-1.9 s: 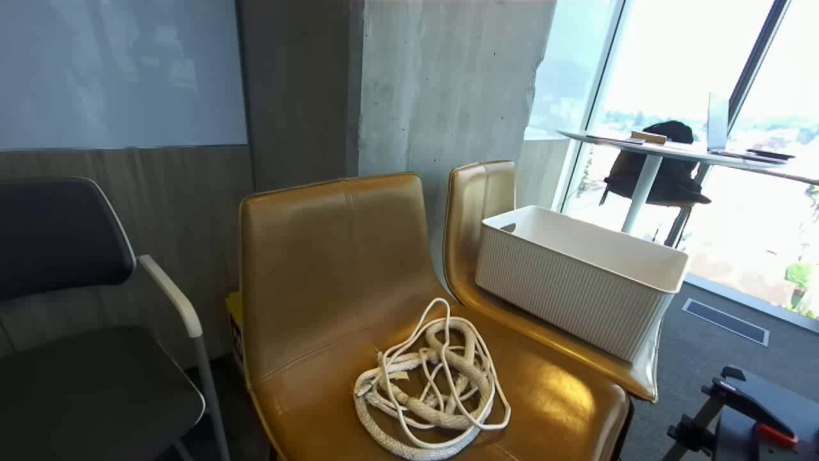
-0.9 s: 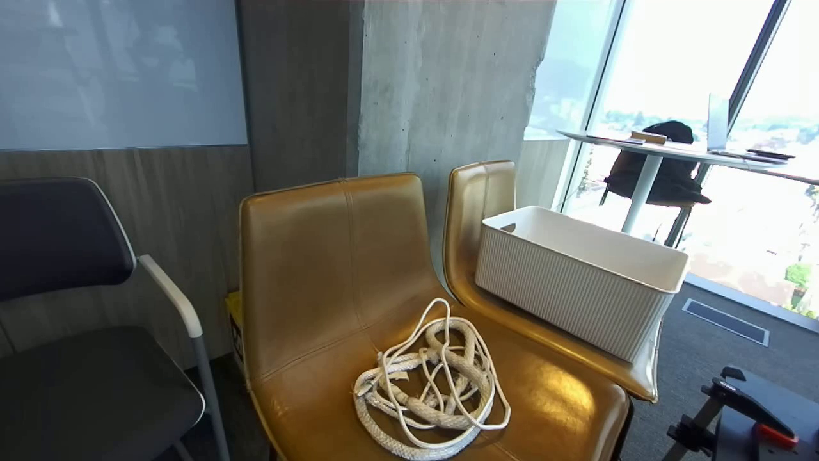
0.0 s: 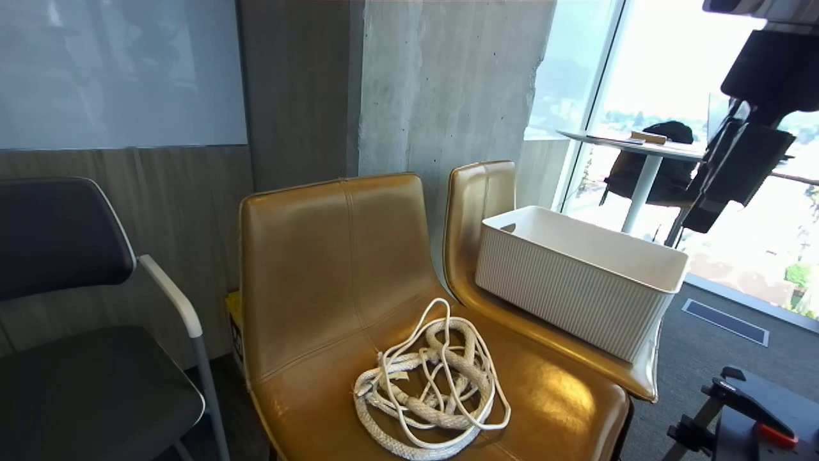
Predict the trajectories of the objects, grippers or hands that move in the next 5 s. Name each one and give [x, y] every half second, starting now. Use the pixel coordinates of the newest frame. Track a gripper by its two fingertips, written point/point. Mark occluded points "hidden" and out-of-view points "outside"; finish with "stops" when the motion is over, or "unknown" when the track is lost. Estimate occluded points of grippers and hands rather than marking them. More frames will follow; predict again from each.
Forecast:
thick white rope with taped ends: [442, 378] [442, 378] [442, 378] [442, 378] [441, 379] [435, 381] [424, 381] [416, 376] [425, 338] [451, 250] [491, 162]
long thin white cord: [443, 375] [443, 375] [443, 375] [443, 375] [442, 377] [437, 380] [426, 379] [417, 374] [417, 351] [428, 299] [475, 209]
speckled braided rope: [422, 407] [422, 407] [422, 407] [422, 407] [421, 408] [413, 412] [396, 414] [388, 412] [403, 385] [445, 321] [497, 245]
short frayed white rope: [409, 374] [409, 374] [409, 374] [409, 374] [409, 375] [404, 377] [394, 379] [387, 378] [394, 340] [415, 250] [454, 163]
gripper: [698, 194]/[697, 226] [613, 206]/[573, 233] [550, 231]/[502, 253] [514, 295]/[470, 317] [492, 345]/[448, 364] [480, 392]/[434, 411] [459, 398]/[432, 409] [440, 398]/[436, 399] [437, 355]/[437, 355] [458, 235]/[458, 235] [507, 111]/[507, 111]

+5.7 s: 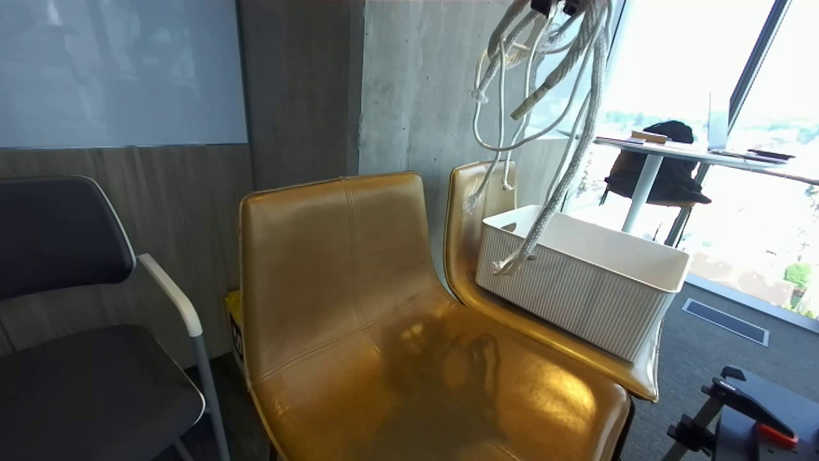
thick white rope with taped ends: [544, 45] [573, 36] [601, 27] [610, 45] [612, 86] [617, 122] [623, 153] [612, 194] [584, 260] stops
long thin white cord: [537, 90] [564, 81] [590, 72] [595, 93] [603, 132] [607, 163] [608, 192] [613, 209] hidden hidden hidden
speckled braided rope: [566, 143] [597, 127] [628, 111] [631, 121] [639, 149] [647, 178] [657, 208] [653, 230] hidden hidden hidden
short frayed white rope: [507, 47] [535, 36] [563, 25] [578, 44] [589, 82] [597, 115] [604, 151] [612, 169] hidden hidden hidden
gripper: [565, 26]/[565, 26] outside outside [629, 33]/[629, 33] [626, 74]/[626, 74] [631, 110]/[631, 110] [632, 141]/[632, 142] [637, 136]/[629, 146] [627, 146]/[613, 164] [601, 191]/[593, 212] [591, 229]/[597, 253]

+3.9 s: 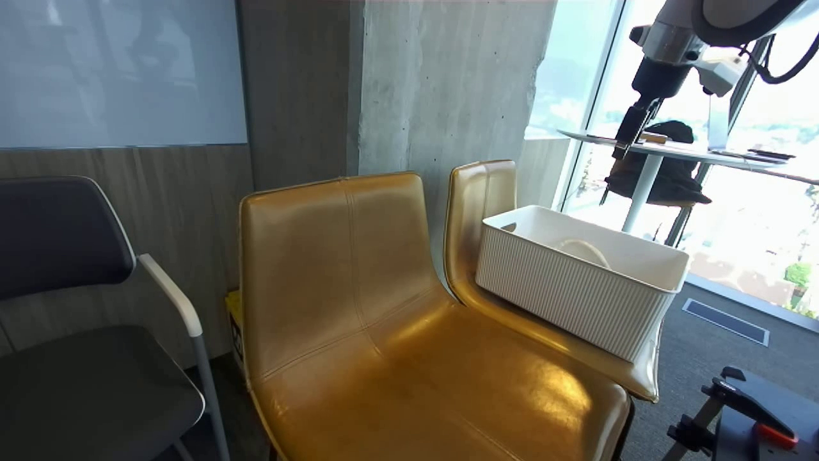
thick white rope with taped ends: [584, 260] [584, 260] [584, 260] [584, 260] [584, 263] [583, 266] [581, 269] [580, 271] [576, 268] [561, 246] [552, 209]
gripper: [631, 141]/[618, 157] [608, 177]/[597, 196] [592, 224]/[594, 248] [581, 231]/[594, 256] [572, 240]/[588, 264] [560, 252]/[578, 276] [558, 265]/[576, 288] [562, 271]/[576, 287] [564, 272]/[567, 276] [549, 250]/[551, 253] [541, 194]/[543, 197]

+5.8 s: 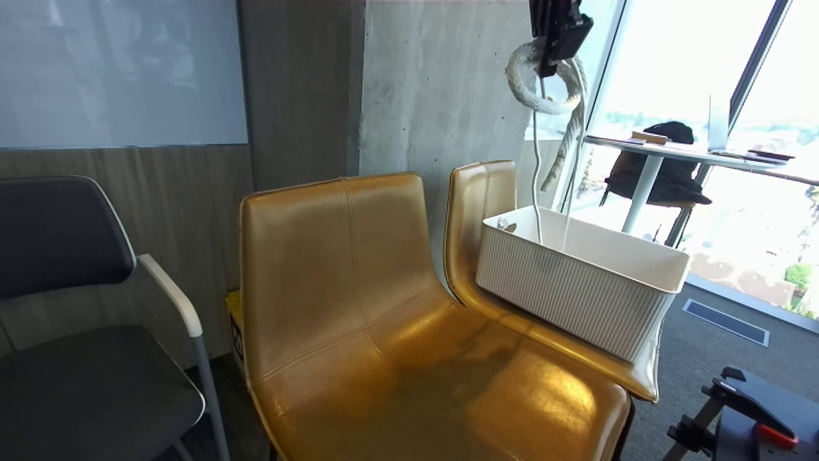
thick white rope with taped ends: [550, 97] [506, 48] [360, 128] [261, 195] [362, 190] [406, 231] [448, 276] [452, 366] [452, 374] stops
long thin white cord: [555, 173] [539, 145] [469, 221] [410, 291] [419, 306] [437, 326] [445, 346] [442, 371] stops
gripper: [544, 73]/[547, 77] outside [335, 49]/[339, 56] [303, 141]/[305, 149] [377, 153]/[377, 157] [414, 208]/[413, 212] [460, 237]/[460, 242] [485, 259]/[492, 288] [491, 220]/[526, 258] [520, 245]/[565, 267] [526, 260]/[567, 273]

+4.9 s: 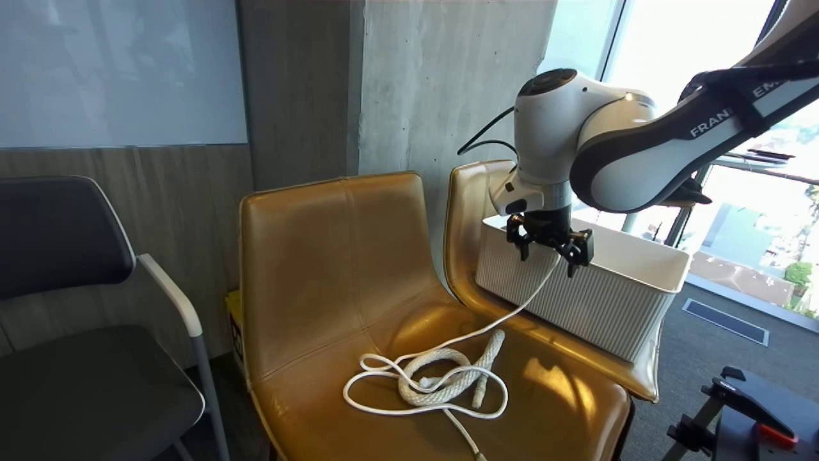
long thin white cord: [444, 373] [441, 373] [438, 370] [434, 366] [422, 384] [419, 374] [419, 361] [418, 373] [412, 407] [406, 408] [406, 408]
gripper: [526, 257]/[570, 272] [529, 266]/[548, 272] [527, 255]/[529, 255] [477, 243]/[479, 243] [397, 304]/[400, 306] [410, 286]/[411, 288] [413, 256]/[414, 257] [418, 273]/[425, 284] [460, 266]/[487, 306] [526, 190]/[559, 224] [562, 188]/[598, 215]

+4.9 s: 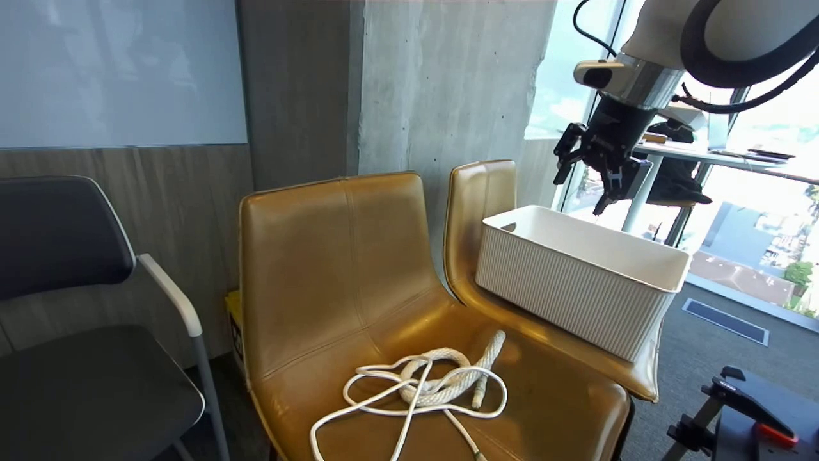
short frayed white rope: hidden hidden hidden hidden hidden hidden hidden hidden [576, 255] [523, 248] [470, 240]
gripper: [559, 185]/[595, 213] [575, 207]/[611, 229] [573, 252]/[611, 272] [561, 281]/[600, 300] [547, 300]/[583, 319] [556, 310]/[574, 319] [563, 309]/[563, 309] [567, 286]/[567, 286] [584, 244]/[584, 244] [588, 206]/[588, 206] [524, 157]/[524, 157]

